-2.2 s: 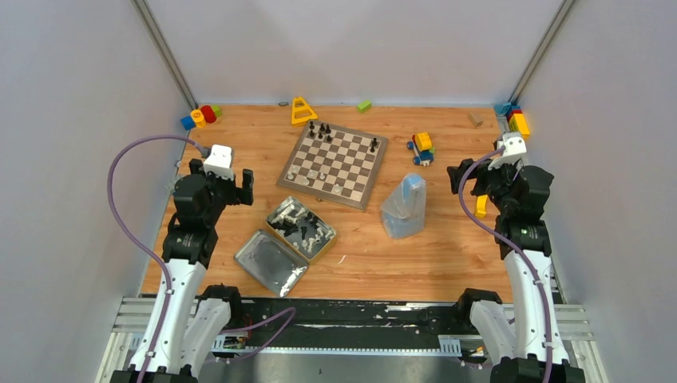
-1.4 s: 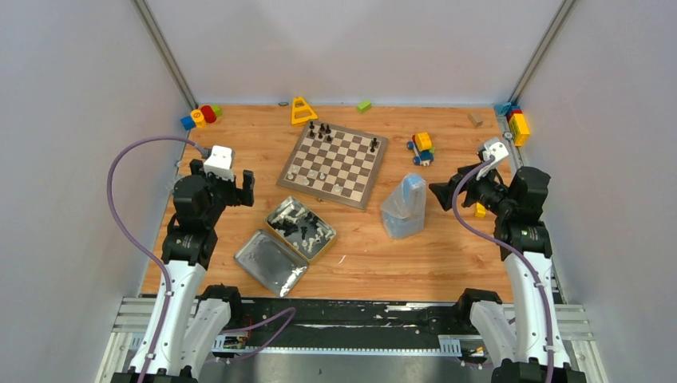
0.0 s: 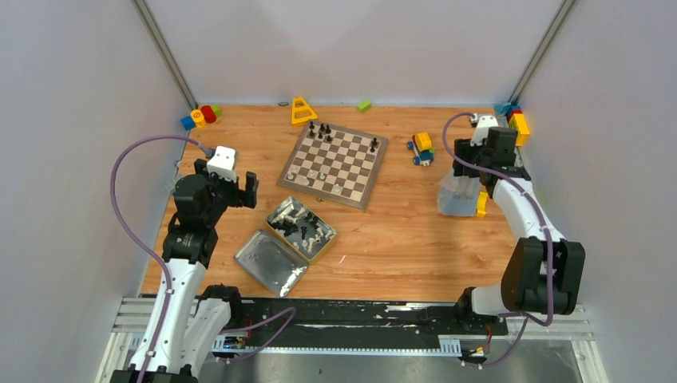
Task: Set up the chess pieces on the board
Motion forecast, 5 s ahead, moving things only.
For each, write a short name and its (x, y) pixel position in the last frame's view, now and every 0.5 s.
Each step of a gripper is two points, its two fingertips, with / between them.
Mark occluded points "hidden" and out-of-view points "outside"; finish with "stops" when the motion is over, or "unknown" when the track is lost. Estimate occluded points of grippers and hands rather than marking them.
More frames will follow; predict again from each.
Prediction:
yellow tin of chess pieces: (300, 229) (300, 229) (300, 229) (300, 229) (280, 217) (261, 207) stops
silver tin lid: (271, 263) (271, 263) (271, 263) (271, 263) (262, 267) (260, 268) (260, 268) (260, 268) (241, 258) (217, 246) (217, 246)
robot's left gripper: (225, 172)/(256, 180) (241, 175)/(267, 192) (255, 205)/(272, 222) (267, 214)/(271, 219) (255, 197)/(255, 197) (228, 178)/(234, 187) (207, 197)/(228, 216) (228, 240)/(242, 254) (208, 237)/(214, 242) (180, 198)/(203, 212) (244, 136)/(267, 145)
robot's right gripper: (454, 165)/(474, 163) (449, 150)/(480, 146) (396, 177)/(419, 156) (391, 205)/(410, 185) (391, 205)/(410, 186) (392, 207)/(411, 187) (392, 207)/(411, 187) (390, 209)/(409, 189) (384, 209)/(401, 189) (383, 206)/(401, 187) (373, 187)/(393, 176)

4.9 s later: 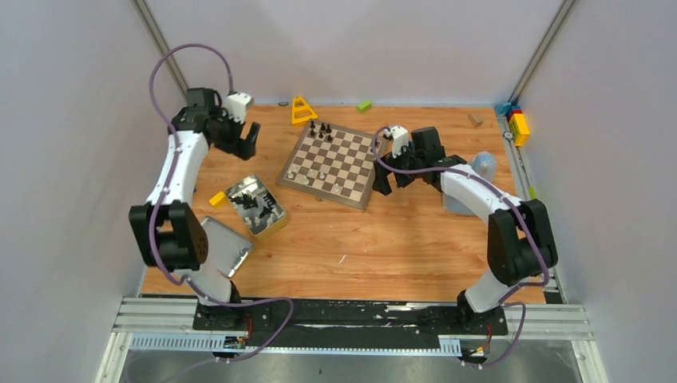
wooden chessboard: (333, 164) (333, 164) (334, 164) (341, 170) (355, 184) (360, 201) (362, 210) (362, 215) stops
robot's left gripper: (229, 143)/(253, 153) (282, 146)/(299, 145) (297, 153)/(313, 152) (306, 155)/(322, 159) (321, 165)/(336, 173) (322, 188)/(336, 199) (318, 208)/(331, 220) (313, 225)/(325, 238) (311, 229)/(323, 242) (304, 214)/(317, 229) (323, 225)/(329, 240)
robot's right gripper: (374, 187)/(394, 175) (368, 182)/(387, 178) (363, 178)/(382, 177) (365, 188)/(382, 188) (373, 213)/(391, 212) (386, 229)/(405, 223) (393, 230)/(411, 223) (393, 235)/(411, 226) (394, 237)/(411, 229) (400, 224)/(418, 213) (403, 213)/(420, 202)

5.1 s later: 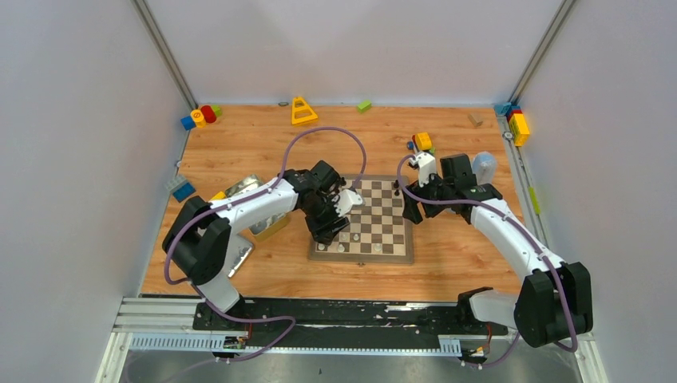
robot's left gripper: (324, 231)/(329, 244) (327, 237)/(329, 243) (327, 238)/(328, 239) (324, 233)/(325, 235) (323, 234)/(325, 240) (322, 230)/(326, 240) (299, 200)/(309, 214) (258, 197)/(268, 203) (253, 212)/(261, 216) (255, 218)/(257, 219) (267, 201)/(268, 201)

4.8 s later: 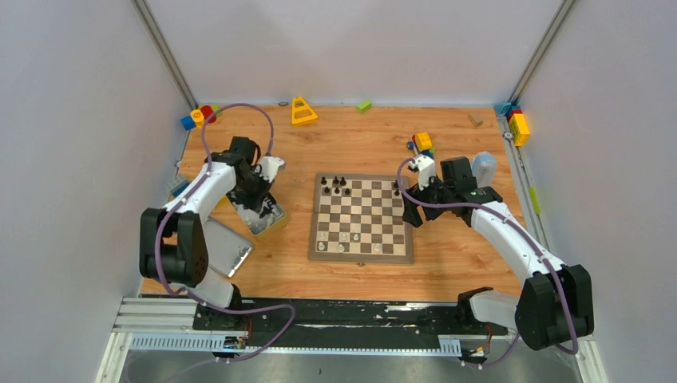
robot's left gripper: (259, 211)/(259, 211) (315, 219)/(315, 219) (336, 234)/(336, 234) (338, 235)/(338, 235) (335, 232)/(336, 237) (329, 217)/(333, 231) (254, 187)/(267, 196) (250, 189)/(257, 194) (257, 189)/(263, 195) (259, 191)/(261, 194) (255, 190)/(255, 190)

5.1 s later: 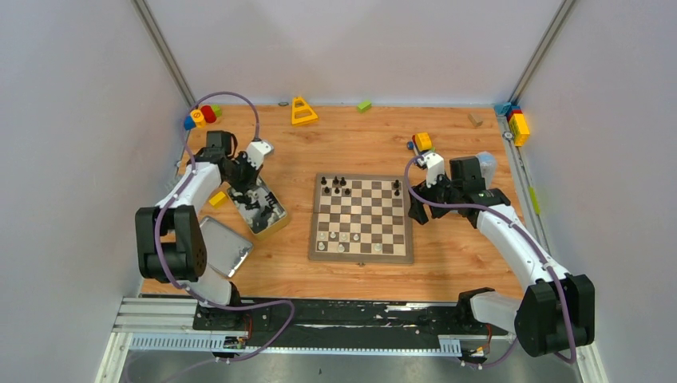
robot's left gripper: (255, 187)/(255, 187) (313, 196)/(313, 197) (357, 200)/(357, 201) (356, 201)/(356, 202) (356, 200)/(356, 202) (355, 199)/(355, 201) (355, 199)/(355, 200) (345, 177)/(352, 200) (360, 179)/(361, 204) (367, 179)/(367, 198) (368, 186)/(368, 192)
robot's right gripper: (409, 214)/(427, 203) (385, 198)/(395, 186) (367, 195)/(370, 188) (361, 198)/(363, 194) (358, 195)/(359, 194) (358, 197)/(359, 193) (357, 199)/(357, 197) (368, 190)/(368, 189) stops

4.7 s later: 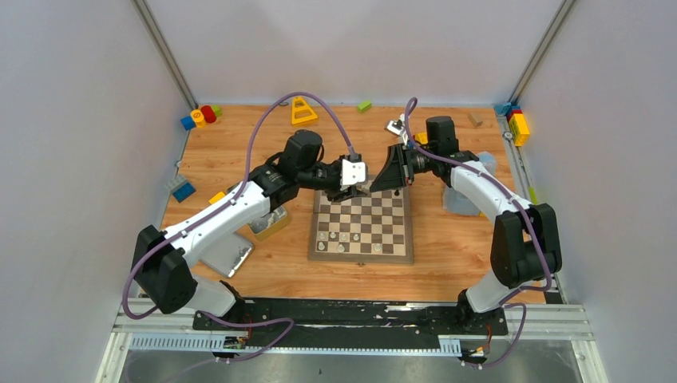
robot's left gripper: (367, 181)/(367, 195) (368, 189)/(368, 191) (355, 193)/(355, 194) (352, 219)/(352, 220) (355, 225)/(355, 226) (364, 227)/(364, 228) (365, 226)/(364, 230) (359, 203)/(358, 223) (294, 167)/(307, 186) (266, 163)/(288, 182) (268, 164)/(289, 183)
robot's right gripper: (370, 188)/(369, 188) (370, 188)/(369, 187) (398, 172)/(400, 170) (437, 174)/(448, 168) (455, 174)/(467, 169) (460, 175)/(472, 171) (459, 177)/(469, 173) (460, 176)/(471, 173) (405, 193)/(417, 180) (368, 230)/(375, 214) (365, 231)/(367, 224)

